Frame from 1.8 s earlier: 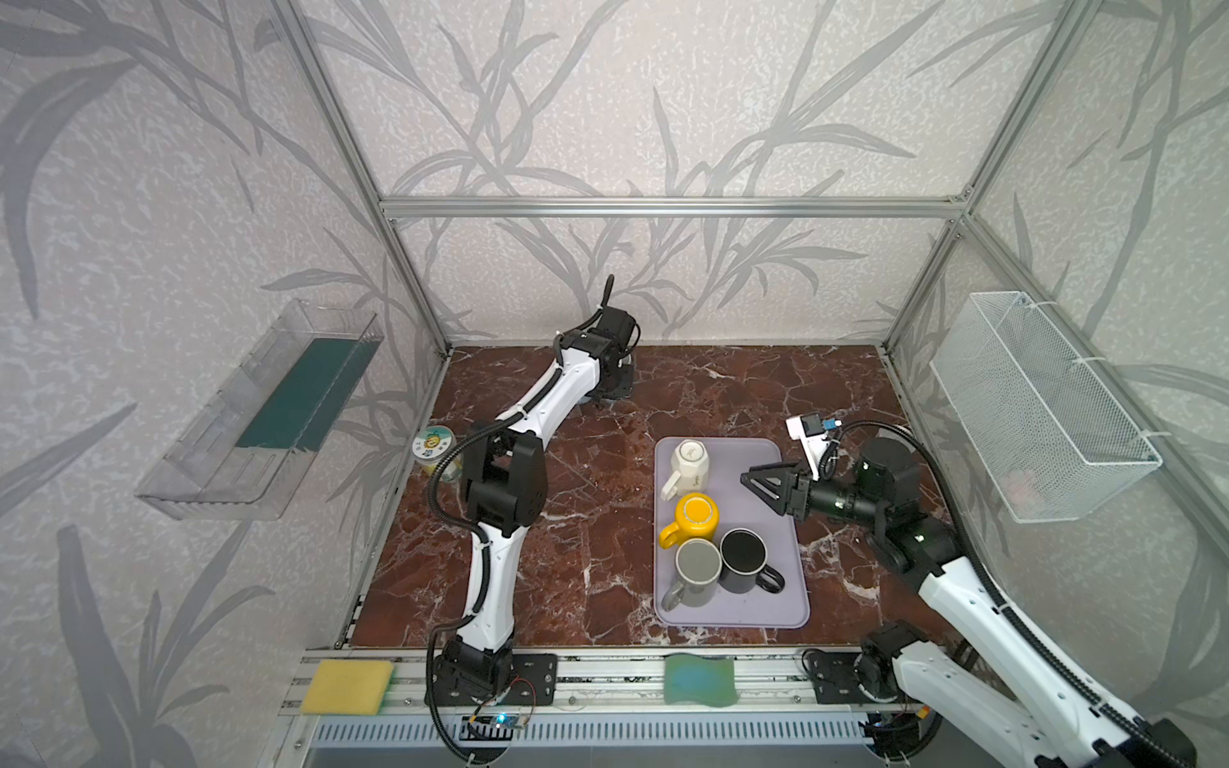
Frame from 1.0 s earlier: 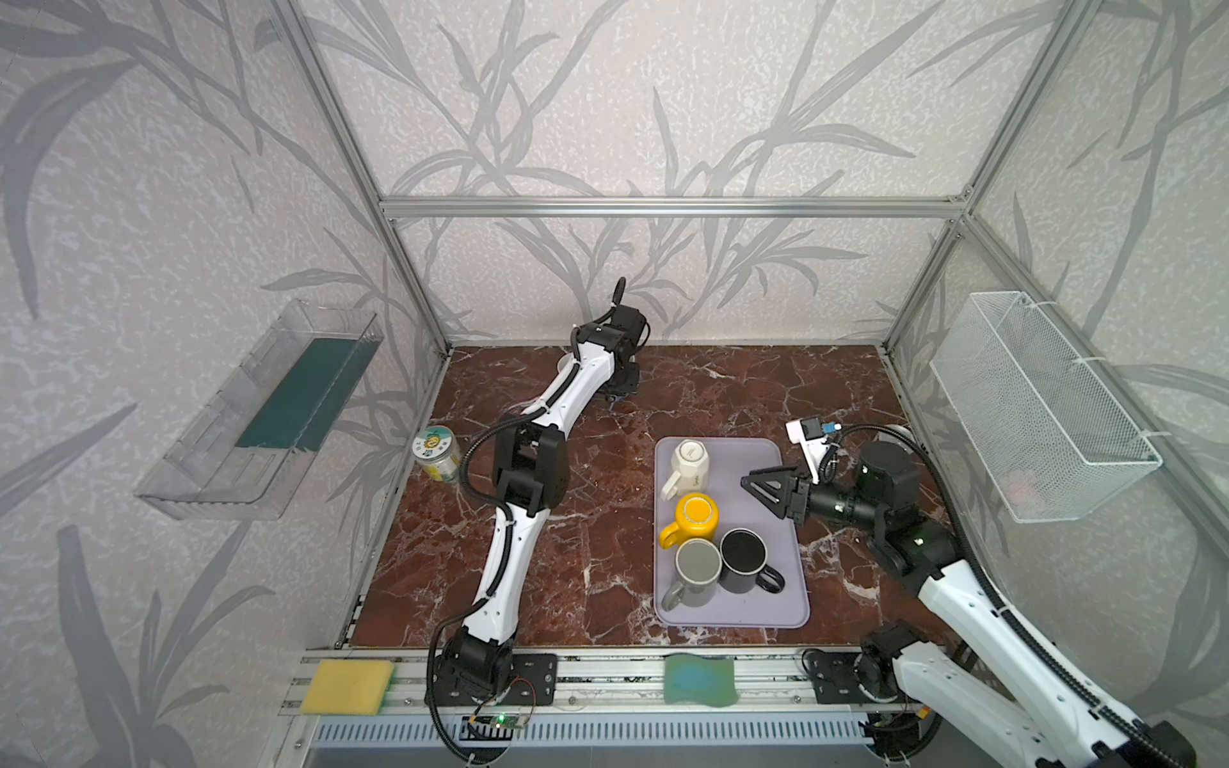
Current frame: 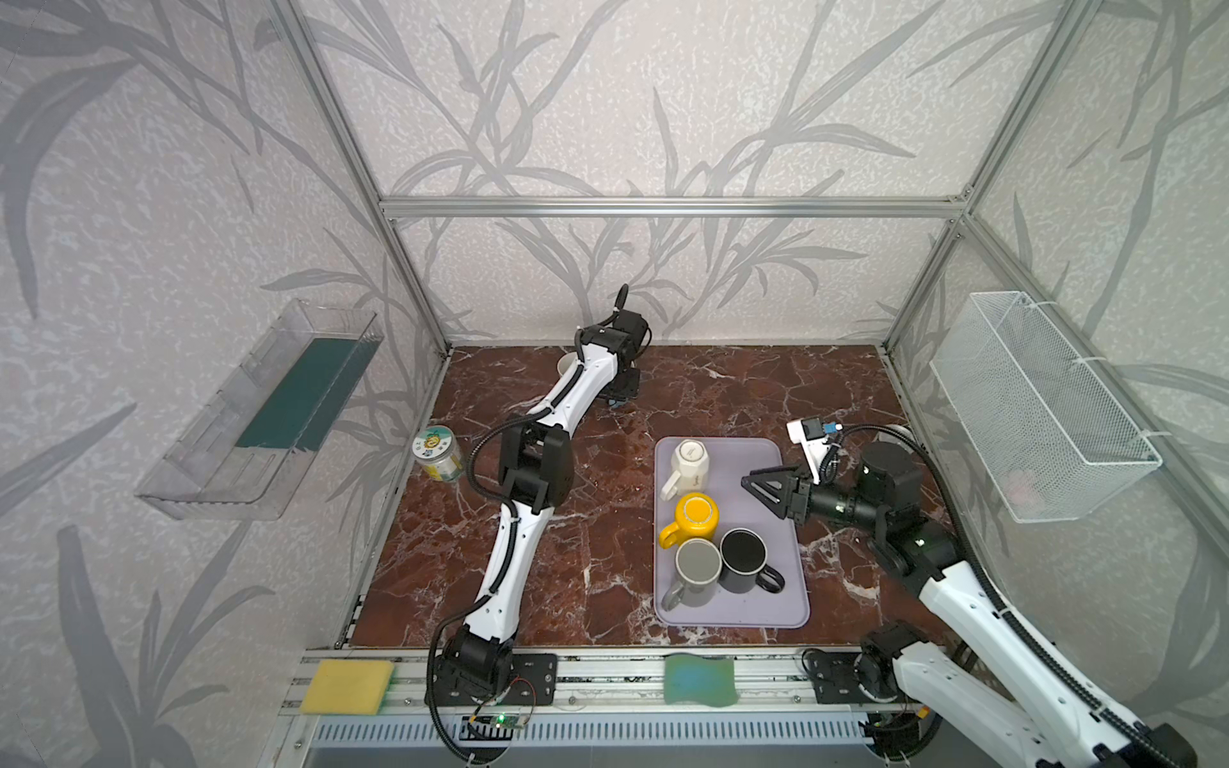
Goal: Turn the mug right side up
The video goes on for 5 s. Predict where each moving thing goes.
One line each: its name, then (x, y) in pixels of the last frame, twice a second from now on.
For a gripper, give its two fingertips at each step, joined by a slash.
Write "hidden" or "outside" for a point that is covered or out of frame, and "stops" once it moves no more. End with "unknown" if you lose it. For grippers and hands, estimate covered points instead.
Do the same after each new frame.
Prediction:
robot's left gripper: (612, 394)/(617, 395) (612, 394)/(619, 395) (604, 392)/(629, 395) (602, 375)/(634, 379) (597, 352)/(632, 356) (590, 364)/(627, 368) (585, 381)/(622, 384) (592, 423)/(629, 423) (596, 429)/(634, 429) stops
robot's right gripper: (742, 481)/(750, 475) (742, 481)/(750, 475) (743, 482)/(750, 476) (748, 502)/(759, 495) (760, 542)/(779, 531) (752, 577)/(780, 564) (754, 583)/(784, 571) (756, 583)/(783, 572) (766, 574)/(779, 570) (764, 567)/(781, 561) (766, 559)/(780, 554)

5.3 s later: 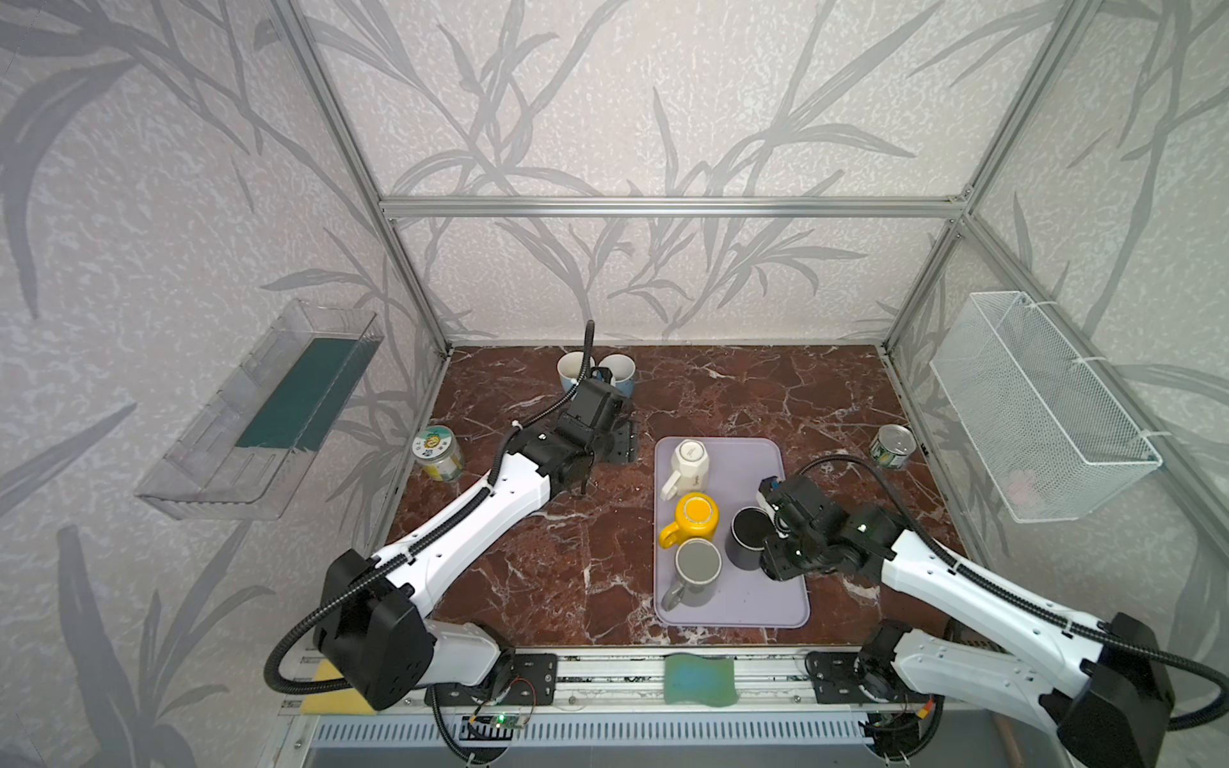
black mug: (753, 541) (751, 540) (751, 538) (752, 536) (753, 532) (755, 523) (757, 513) (755, 500) (758, 490) (754, 471) (753, 428)
robot's left gripper: (594, 432)/(632, 434) (594, 432)/(632, 435) (594, 432)/(632, 435) (594, 432)/(632, 434) (595, 431)/(632, 434) (601, 427)/(638, 429) (609, 420)/(646, 422) (613, 417)/(649, 420) (621, 418)/(656, 422) (627, 420)/(661, 424) (650, 423)/(680, 427)
robot's right gripper: (766, 558)/(780, 552) (764, 559)/(778, 553) (764, 562)/(777, 556) (766, 561)/(775, 557) (767, 559)/(775, 555) (771, 549)/(780, 546) (770, 539)/(779, 536) (767, 528)/(775, 526) (767, 520)/(775, 518) (759, 504)/(766, 502) (757, 459)/(762, 457)

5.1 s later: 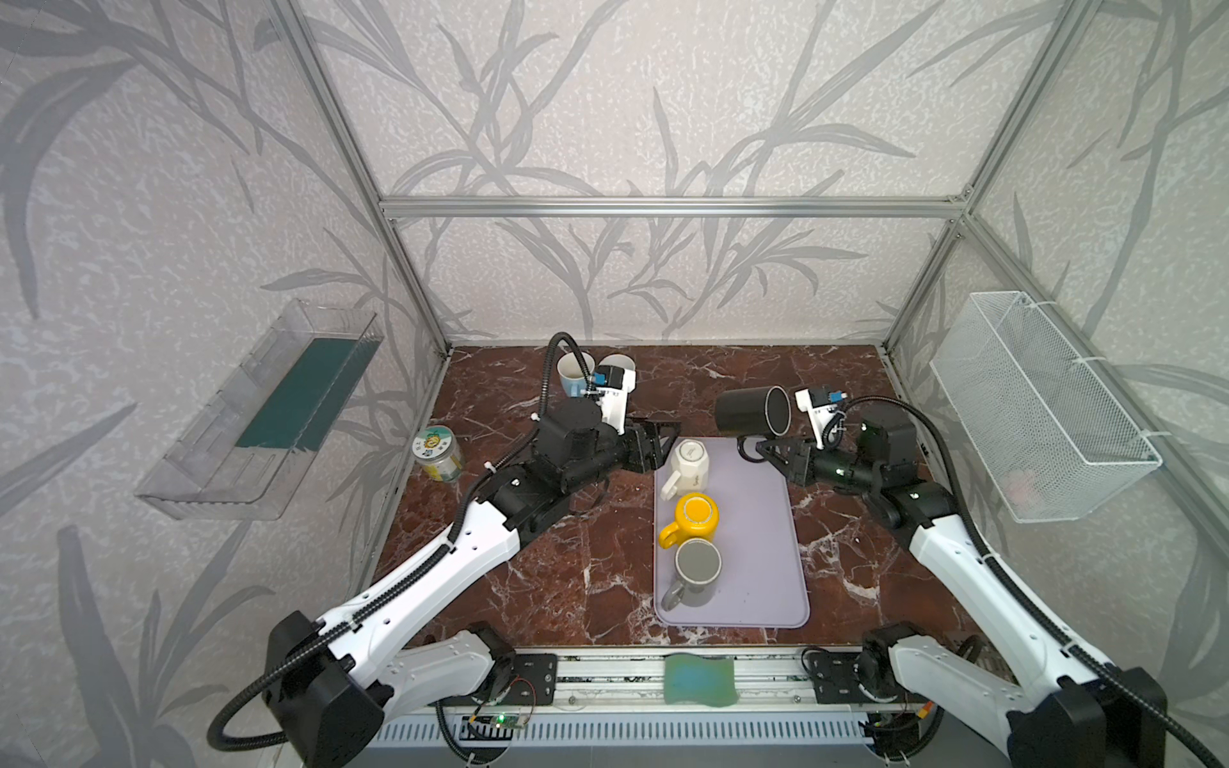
black mug: (753, 415) (747, 393) (747, 381) (745, 372) (745, 367) (740, 365) (736, 361) (734, 363) (735, 365) (737, 368) (726, 377)
robot's left gripper: (649, 422)/(680, 426) (664, 424)/(691, 429) (691, 430)/(715, 437) (710, 419)/(730, 423) (728, 408)/(735, 410) (727, 398)/(732, 399) (727, 390)/(730, 391) (727, 391)/(729, 392) (727, 394)/(730, 395) (730, 396)/(732, 395) (719, 404)/(723, 404)
robot's right gripper: (756, 446)/(761, 445) (751, 424)/(754, 423) (751, 413)/(754, 412) (751, 403)/(752, 402) (751, 400)/(751, 398) (744, 401)/(743, 399) (738, 395)/(736, 394) (735, 398)/(733, 396) (735, 402)/(733, 400) (732, 415)/(730, 406) (738, 447)/(740, 435)

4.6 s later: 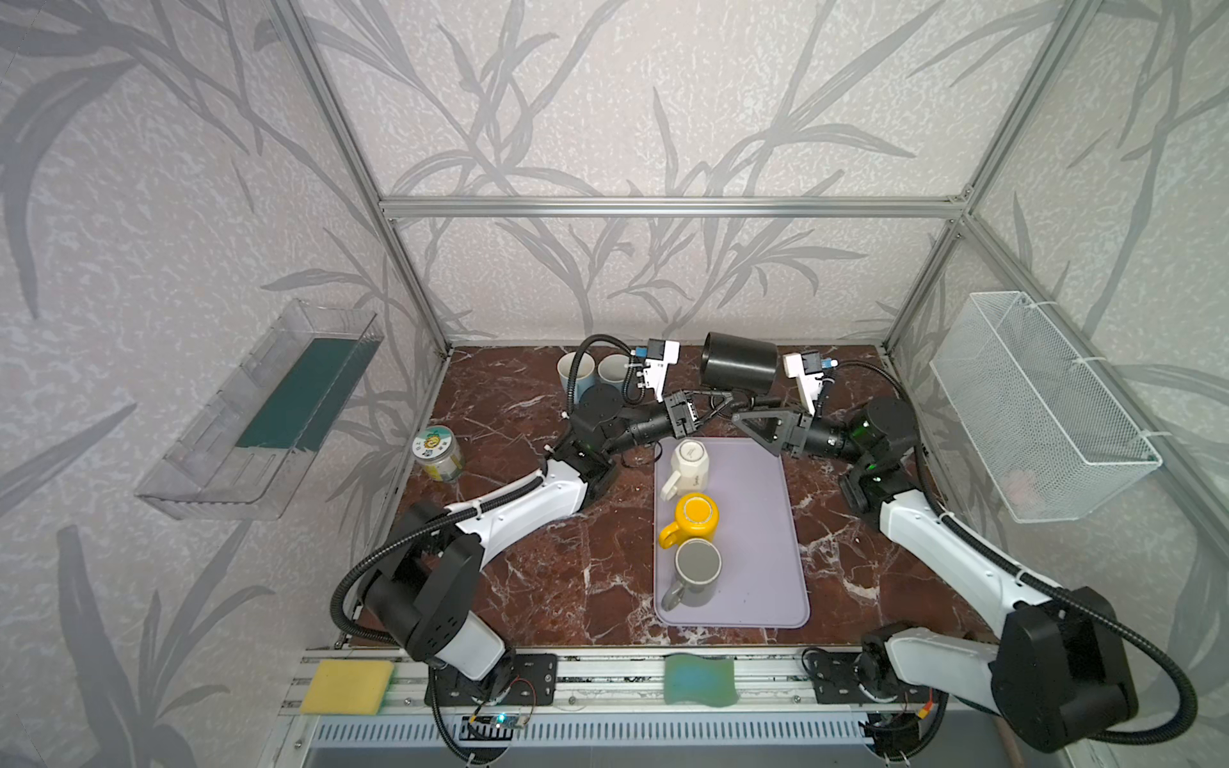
black mug: (737, 369) (724, 378) (689, 394) (672, 386) (666, 380) stops
robot's left gripper: (730, 396)/(732, 396) (715, 405)/(719, 405) (682, 419)/(688, 419) (662, 410)/(669, 410) (655, 406)/(663, 406) (660, 400)/(668, 401) stops
robot's right gripper: (733, 416)/(730, 407) (740, 453)/(742, 440) (748, 488)/(754, 475) (754, 496)/(765, 486) (758, 504)/(773, 494) (761, 509)/(777, 499) (767, 516)/(781, 506) (769, 524)/(783, 513) stops

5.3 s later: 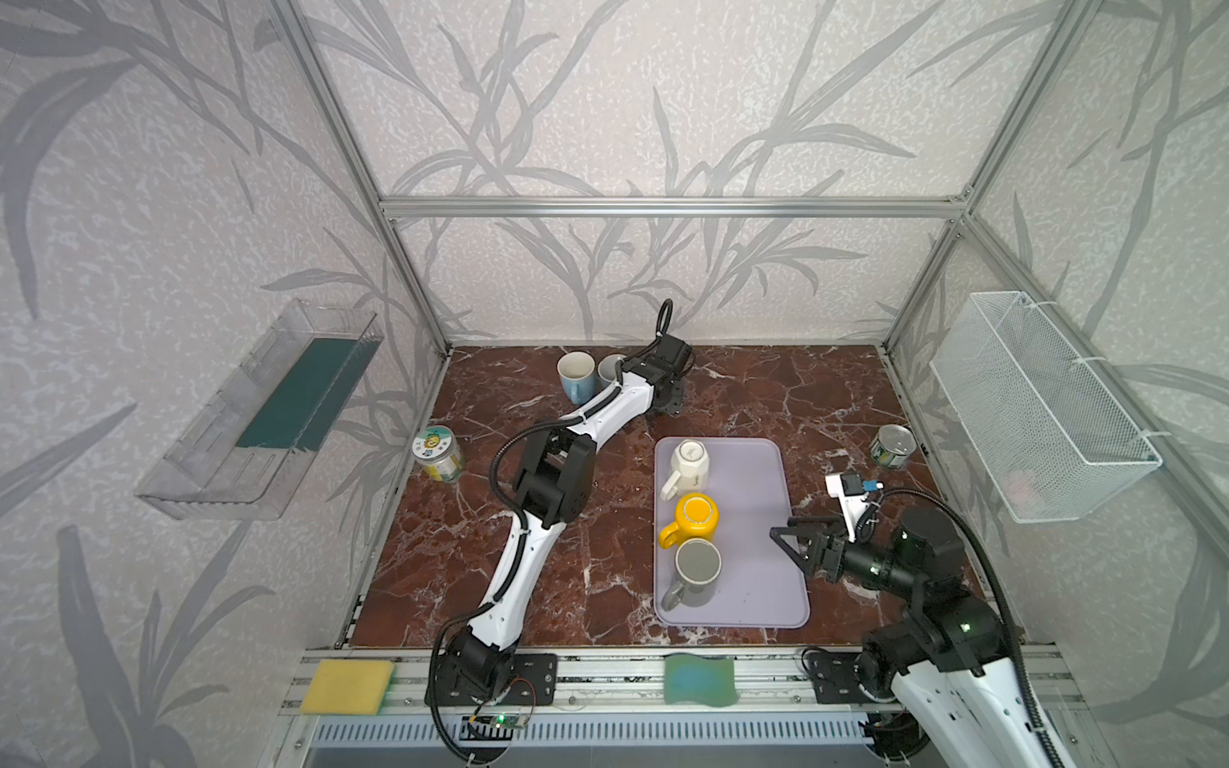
robot's left gripper: (658, 398)/(665, 398) (658, 397)/(665, 398) (652, 393)/(674, 395) (650, 391)/(677, 393) (648, 374)/(680, 378) (637, 374)/(671, 380) (616, 411)/(650, 422) (619, 451)/(650, 465) (640, 469)/(665, 484) (656, 473)/(679, 487) (662, 476)/(684, 490)
robot's right gripper: (771, 532)/(787, 522) (772, 531)/(787, 521) (772, 531)/(787, 521) (771, 530)/(787, 520) (768, 524)/(784, 515) (766, 522)/(782, 513) (761, 517)/(777, 511) stops

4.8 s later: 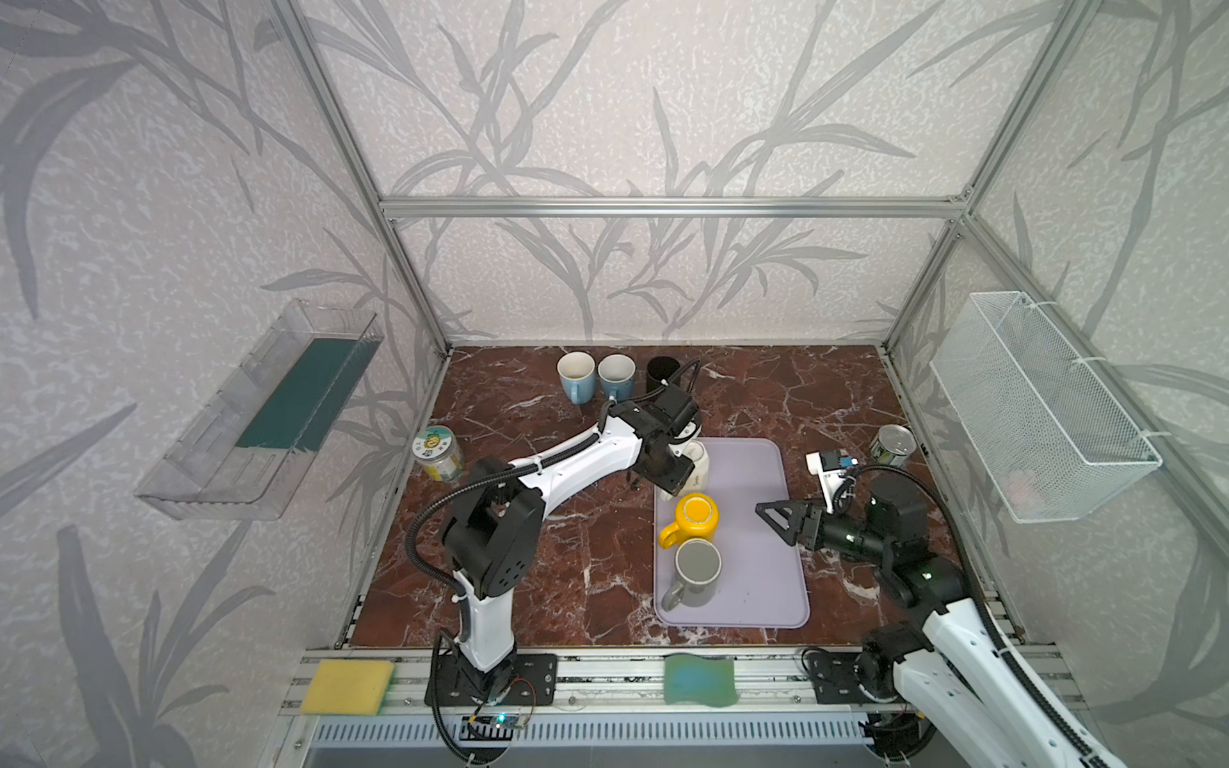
white mug: (688, 467) (688, 467) (688, 467) (688, 467) (688, 466) (688, 465) (688, 462) (688, 461) (690, 453) (696, 442) (706, 424)
robot's left gripper: (662, 473)/(684, 487) (665, 476)/(683, 488) (670, 474)/(685, 484) (670, 476)/(685, 485) (671, 475)/(684, 483) (673, 477)/(681, 482) (674, 475)/(679, 479) (673, 472)/(679, 476) (675, 462)/(681, 465) (680, 454)/(686, 457) (692, 438)/(699, 441)

